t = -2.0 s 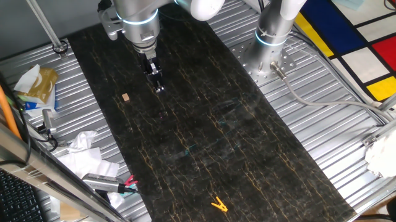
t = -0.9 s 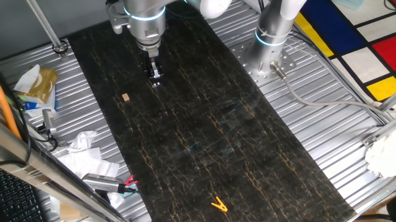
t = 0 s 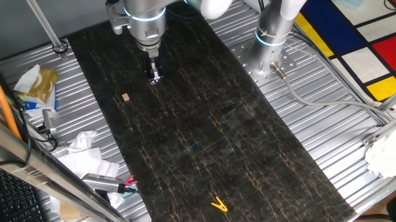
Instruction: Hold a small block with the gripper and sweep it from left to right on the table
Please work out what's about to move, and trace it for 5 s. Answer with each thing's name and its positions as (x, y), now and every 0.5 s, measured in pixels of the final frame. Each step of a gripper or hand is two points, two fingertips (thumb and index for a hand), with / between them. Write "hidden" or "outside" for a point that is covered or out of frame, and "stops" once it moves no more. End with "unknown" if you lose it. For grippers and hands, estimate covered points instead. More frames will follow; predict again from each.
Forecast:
gripper: (152, 82)/(152, 82) (154, 85)/(151, 79) (154, 86)/(150, 77) (154, 87)/(149, 76) (153, 86)/(149, 78) (153, 86)/(149, 78) (149, 83)/(145, 74) (145, 82)/(139, 70) (139, 85)/(134, 72) (135, 86)/(131, 77) (135, 86)/(131, 78)

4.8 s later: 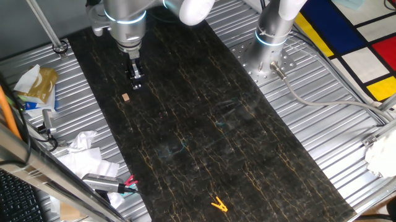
grey board with markers: hidden hidden hidden hidden hidden hidden hidden (390, 25) (387, 28) (381, 37) (379, 39)
gripper: (135, 86)/(131, 78) (134, 87)/(130, 78) (133, 87)/(129, 79) (132, 88)/(128, 80) (131, 88)/(128, 80) (130, 88)/(126, 80) (128, 90)/(124, 81) stops

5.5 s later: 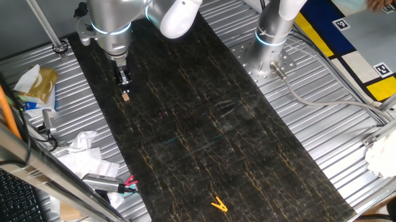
blue block: hidden hidden hidden (375, 14) (378, 17) (379, 18) (379, 18) (379, 18) (380, 22) (380, 25) (377, 30)
hand on the left: (385, 6)/(378, 11) (385, 10)/(379, 16) (381, 13)/(374, 20) (377, 13)/(369, 19) (380, 18)/(375, 23) (381, 21)/(377, 26) (381, 21)/(378, 27) (380, 21)/(377, 27) (381, 22)/(376, 28) (382, 24)/(376, 29) (381, 28)/(381, 34)
hand on the right: outside outside (389, 22)/(389, 27) (388, 29)/(390, 34) (389, 23)/(388, 27) (390, 25)/(388, 29) (391, 33)/(389, 38) (391, 38)/(389, 43) (390, 38)/(388, 43) (391, 39)/(389, 45) (392, 39)/(391, 44)

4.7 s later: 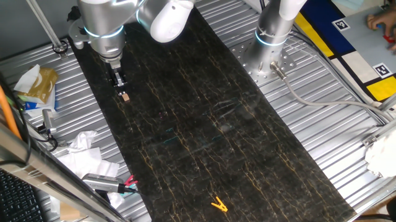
blue block: (380, 26) (376, 32) (377, 36) (375, 29) (370, 20) (368, 16) stops
hand on the left: (382, 24)/(375, 29) (381, 31)/(385, 37) (382, 34)/(387, 39) (378, 28)/(379, 33) (374, 20)/(369, 24) (371, 18)/(364, 20) (366, 20)/(362, 19) (363, 22)/(360, 18) stops
hand on the right: (391, 39)/(389, 46) (392, 38)/(393, 43) (391, 40)/(393, 44) (389, 39)/(392, 44) (386, 38)/(390, 43) stops

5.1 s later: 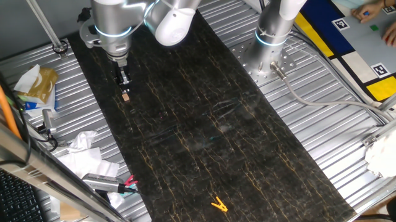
gripper: (124, 91)/(120, 84) (123, 92)/(119, 85) (122, 94)/(119, 86) (120, 96)/(117, 88) (120, 97)/(117, 90) (120, 98)/(116, 90) (119, 99)/(116, 91) (120, 100)/(116, 92) stops

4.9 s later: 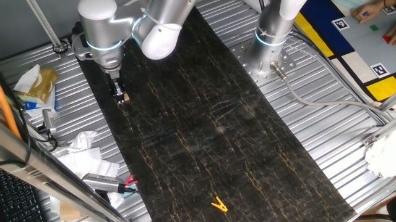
blue block: (366, 14) (366, 14) (366, 14) (366, 14) (366, 14) (366, 14) (366, 15) (367, 15) (368, 17) (361, 27) (361, 27)
red block: (386, 39) (386, 39) (386, 39) (386, 39) (386, 39) (386, 39) (386, 39) (386, 39) (387, 39) (385, 38) (376, 32)
hand on the left: (361, 22)/(359, 18) (361, 22)/(359, 18) (361, 22)/(359, 18) (361, 22)/(359, 18) (361, 22)/(359, 18) (362, 22)/(360, 18) (362, 22)/(360, 18) (363, 22)/(361, 19) (366, 23)/(362, 20) (384, 36)/(380, 38) (377, 33)/(379, 38)

